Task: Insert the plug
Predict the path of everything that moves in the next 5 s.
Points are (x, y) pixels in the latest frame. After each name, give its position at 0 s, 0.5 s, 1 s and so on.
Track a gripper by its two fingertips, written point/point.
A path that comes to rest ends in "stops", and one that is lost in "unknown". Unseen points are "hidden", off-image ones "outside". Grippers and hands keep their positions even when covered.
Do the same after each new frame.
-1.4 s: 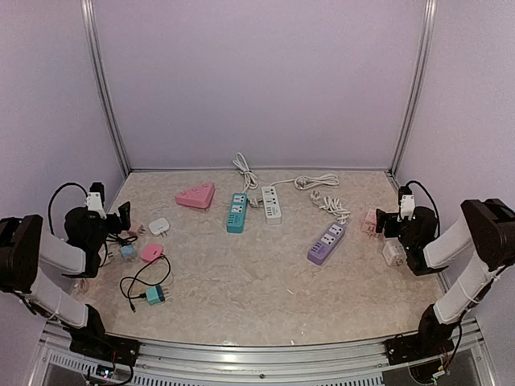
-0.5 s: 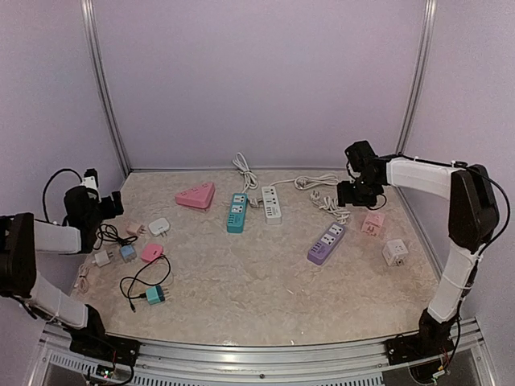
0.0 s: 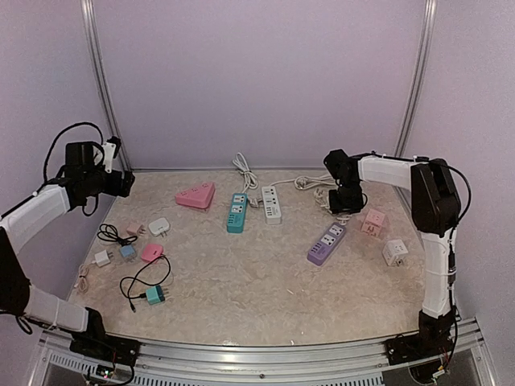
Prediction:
purple power strip: (327, 244) (321, 265) (315, 287) (311, 301) (311, 301) (306, 290) (301, 278) (298, 279) stops
pink cube socket adapter: (373, 223) hidden hidden hidden hidden hidden (373, 223) (373, 223) (373, 223) (375, 222) (366, 212)
robot's left gripper: (105, 171)/(132, 178) (122, 186)/(146, 200) (124, 189)/(145, 206) (119, 193)/(140, 212) (118, 192)/(139, 211) (115, 191)/(136, 211) stops
robot's right gripper: (337, 214)/(349, 213) (332, 246)/(346, 245) (298, 264)/(326, 246) (315, 306)/(294, 276) (319, 311)/(298, 293) (302, 299)/(295, 284) (293, 285)/(294, 270) (273, 253)/(288, 221) (349, 190)/(378, 195) (364, 224)/(386, 230) (368, 217)/(384, 221)

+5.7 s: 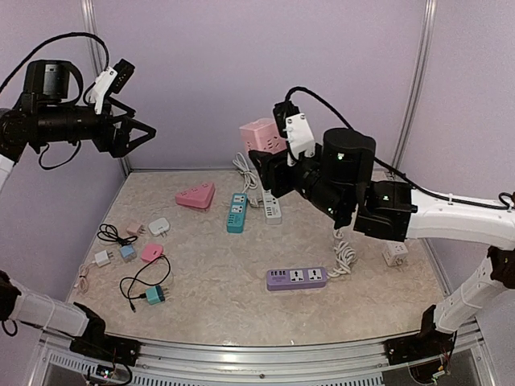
pink cube socket adapter: (262, 138) (216, 132) (203, 133) (198, 139) (193, 151) (194, 160) (197, 168) (195, 187) (195, 188) (191, 179) (189, 166)
robot's left gripper: (134, 114)/(155, 133) (179, 129)/(196, 152) (188, 127)/(205, 146) (192, 130)/(203, 141) (176, 145)/(184, 168) (184, 150)/(191, 175) (191, 159)/(196, 184) (190, 173)/(188, 201) (191, 176)/(188, 205) (187, 175)/(183, 207) (167, 150)/(164, 195)
robot's right gripper: (254, 151)/(278, 141) (198, 150)/(224, 135) (191, 156)/(216, 141) (191, 154)/(217, 138) (232, 135)/(265, 129) (211, 154)/(240, 161) (200, 165)/(227, 164) (220, 201)/(227, 162) (201, 204)/(204, 175) (197, 200)/(200, 174) (195, 177)/(202, 156)

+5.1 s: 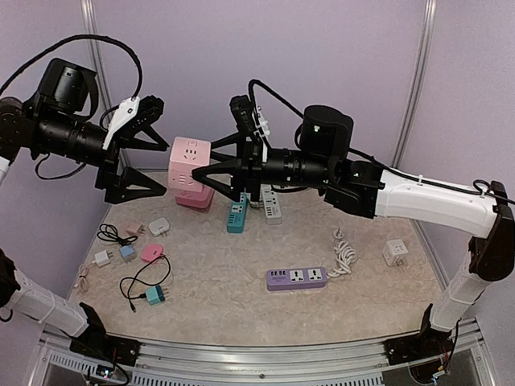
pink cube socket adapter: (188, 164) (185, 157) (187, 156) (191, 155) (202, 166) (232, 192) (296, 248) (315, 263) hidden hidden hidden
robot's left gripper: (167, 148)/(165, 191) (175, 149)/(173, 172) (173, 145)/(177, 170) (180, 143)/(187, 168) (181, 148)/(189, 173) (161, 158)/(175, 198) (126, 205)/(144, 233) (119, 201)/(140, 225) (117, 203)/(139, 225) (116, 203)/(138, 224) (113, 200)/(136, 222)
robot's right gripper: (194, 174)/(202, 152) (189, 167)/(196, 144) (189, 138)/(218, 130) (180, 134)/(217, 144) (183, 151)/(203, 156) (225, 186)/(248, 188) (284, 251)/(306, 249) (306, 264)/(328, 262) (305, 264)/(326, 263) (305, 266)/(326, 265) (306, 269)/(327, 269)

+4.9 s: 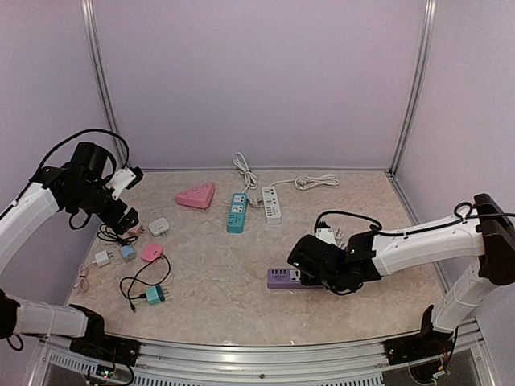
robot's left gripper: (114, 201)/(136, 222) (112, 200)/(135, 221) (111, 200)/(133, 221) (105, 216)/(124, 234) (110, 244)/(121, 258) (110, 242)/(123, 253) (112, 221)/(127, 230) (122, 222)/(135, 228) (130, 229)/(139, 234) (134, 230)/(143, 237) (136, 225)/(142, 230)
robot's right gripper: (305, 269)/(327, 268) (305, 268)/(326, 268) (291, 263)/(327, 256) (291, 229)/(329, 221) (289, 231)/(325, 219) (282, 233)/(318, 220) (288, 225)/(324, 214) (287, 227)/(323, 216) (285, 228)/(320, 216) (284, 229)/(319, 217) (280, 226)/(315, 215)

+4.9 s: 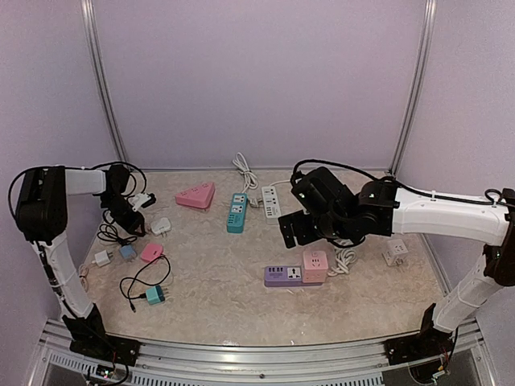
small pale pink charger plug: (139, 229) (166, 190) (164, 205) (171, 200) (183, 181) (184, 162) (179, 163) (179, 167) (184, 178) (187, 184) (187, 183)
robot's left gripper: (137, 229)/(142, 233) (160, 187)/(163, 201) (165, 203)/(163, 221) (161, 196)/(160, 215) (147, 161)/(152, 204) (166, 166)/(163, 196) (172, 162)/(171, 182) (172, 172)/(171, 181) (178, 180)/(177, 190) (179, 186)/(178, 197) (178, 190)/(178, 201)
robot's right gripper: (282, 228)/(317, 217) (248, 179)/(274, 177) (172, 211)/(189, 211) (164, 206)/(169, 207) (183, 202)/(188, 198) (184, 166)/(187, 157) (177, 173)/(180, 163) (175, 184)/(184, 156) (177, 172)/(191, 148) (180, 188)/(190, 168) (185, 196)/(188, 188)

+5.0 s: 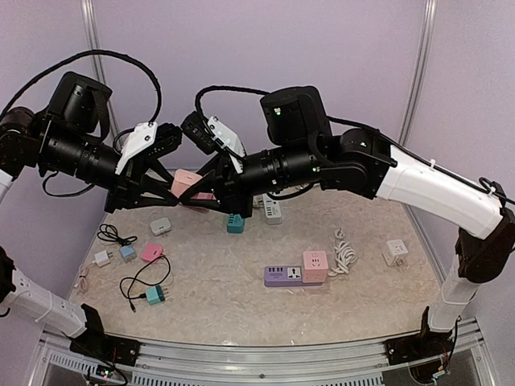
small pale pink charger plug: (187, 185) (190, 156) (189, 138) (190, 139) (196, 161) (197, 166) (200, 174) (202, 182) (247, 236) (279, 269) (295, 272)
robot's left gripper: (178, 189)/(177, 200) (160, 147)/(152, 190) (173, 134)/(166, 159) (175, 139)/(173, 144) (184, 159)/(183, 168) (185, 162)/(184, 171) (189, 169)/(188, 180) (190, 168)/(188, 197) (121, 150)/(137, 186) (97, 190)/(121, 214) (101, 188)/(126, 209)
robot's right gripper: (184, 196)/(187, 188) (188, 175)/(191, 166) (182, 153)/(185, 142) (182, 154)/(184, 143) (190, 177)/(205, 139) (202, 182)/(210, 156) (202, 184)/(208, 165) (205, 186)/(208, 175) (248, 235)/(252, 226) (286, 273)/(287, 265) (294, 271)/(295, 263)

